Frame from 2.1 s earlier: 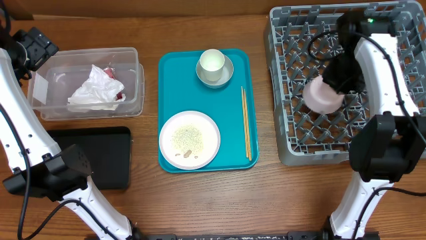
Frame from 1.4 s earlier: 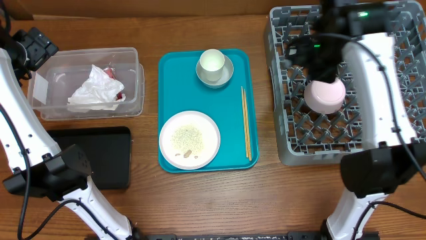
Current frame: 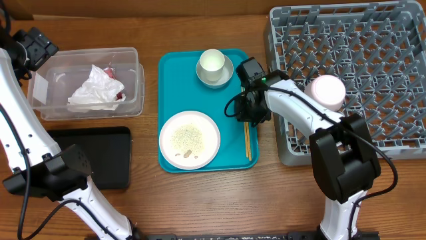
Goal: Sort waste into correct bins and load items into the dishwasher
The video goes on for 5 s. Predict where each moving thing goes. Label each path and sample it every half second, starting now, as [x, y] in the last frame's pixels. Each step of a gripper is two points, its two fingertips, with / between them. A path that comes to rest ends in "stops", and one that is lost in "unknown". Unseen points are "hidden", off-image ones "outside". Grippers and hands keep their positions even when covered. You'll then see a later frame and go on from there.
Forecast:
wooden chopstick: [244, 122] [244, 122] [244, 122] [262, 106] [284, 85] [306, 65] hidden hidden hidden hidden hidden
robot's right gripper: [240, 118]/[249, 118] [236, 118]/[245, 118] [238, 120]/[246, 119] [243, 119]/[243, 119] [245, 96]/[245, 96] [308, 60]/[308, 60] [299, 66]/[299, 66] [287, 65]/[301, 64] [262, 73]/[275, 73] [243, 96]/[253, 97] [242, 112]/[252, 113]

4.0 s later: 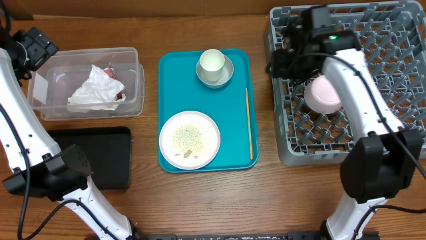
wooden chopstick: [249, 124] [248, 124] [247, 124] [245, 124] [248, 107] [290, 79] hidden hidden hidden hidden hidden
robot's right gripper: [262, 73]/[275, 73] [243, 96]/[253, 97] [242, 112]/[252, 113] [243, 115]/[246, 115] [247, 107]/[247, 107] [307, 55]/[307, 55] [301, 64]/[302, 64] [276, 73]/[298, 74] [225, 43]/[250, 48] [193, 51]/[225, 48] [188, 43]/[212, 41]

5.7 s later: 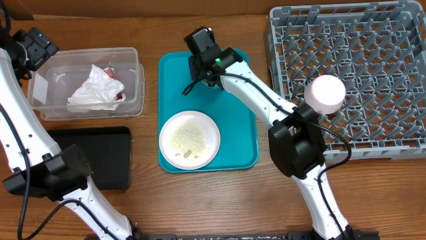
white cup: hidden hidden hidden [367, 34] [355, 44] [354, 48] [357, 49] [354, 56] [359, 61] [362, 65] [363, 66]
robot's right gripper: [198, 67]/[209, 65] [201, 69]/[201, 69] [251, 22]/[252, 22] [361, 24]/[361, 24] [361, 32]/[361, 32] [379, 46]/[379, 46] [369, 38]/[369, 38] [370, 48]/[369, 48] [404, 68]/[404, 69] [411, 25]/[411, 25] [352, 54]/[352, 54]

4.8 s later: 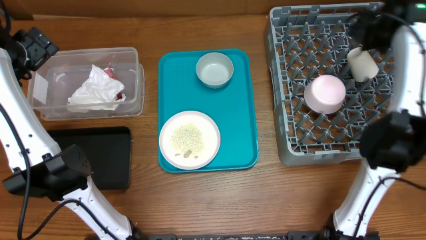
grey bowl: [214, 70] [214, 70] [214, 70] [214, 70] hidden hidden [222, 82] [232, 79] [281, 68] [329, 57] [372, 60]
robot's right gripper: [354, 40]/[354, 40] [369, 58]/[369, 58] [407, 61]/[407, 61] [287, 17]/[311, 22] [191, 52]/[220, 47] [196, 88]/[211, 85] [204, 86]/[208, 86] [203, 86]/[207, 85] [210, 91]/[210, 91] [246, 58]/[246, 58] [381, 41]/[381, 41]

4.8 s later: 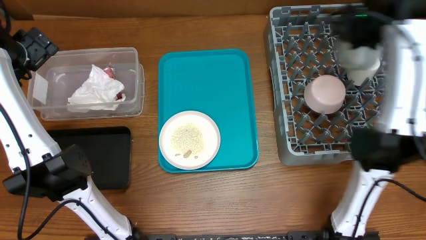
grey bowl: [358, 51] [382, 72] [366, 83] [364, 84] [371, 91] [376, 89] [376, 82] [375, 81] [376, 94] [387, 123] [387, 124]
robot's right gripper: [345, 37]/[346, 37] [379, 58]/[379, 58] [373, 66]/[373, 66] [369, 70]/[369, 70] [386, 78]/[386, 78] [392, 68]/[392, 68] [390, 68]/[390, 68] [384, 69]/[384, 69] [389, 75]/[389, 75] outside [414, 76]/outside

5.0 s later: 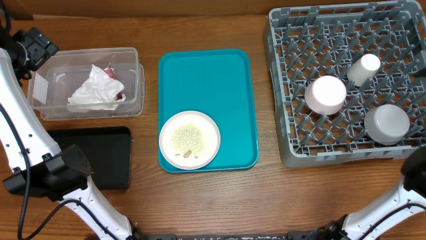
robot's left gripper: [23, 83]/[52, 54] [23, 83]/[52, 54] [23, 83]/[52, 54] [23, 83]/[52, 54] [19, 74]/[47, 44] [75, 62]/[96, 33] [182, 81]/[215, 75] [179, 124]/[212, 122] [207, 126]/[228, 123] [209, 130]/[221, 127] [211, 126]/[220, 124]
robot's right gripper: [414, 76]/outside [366, 60]/[388, 81] [244, 68]/[277, 74] [289, 68]/[324, 79] [349, 62]/[382, 83] [353, 59]/[385, 80] stops

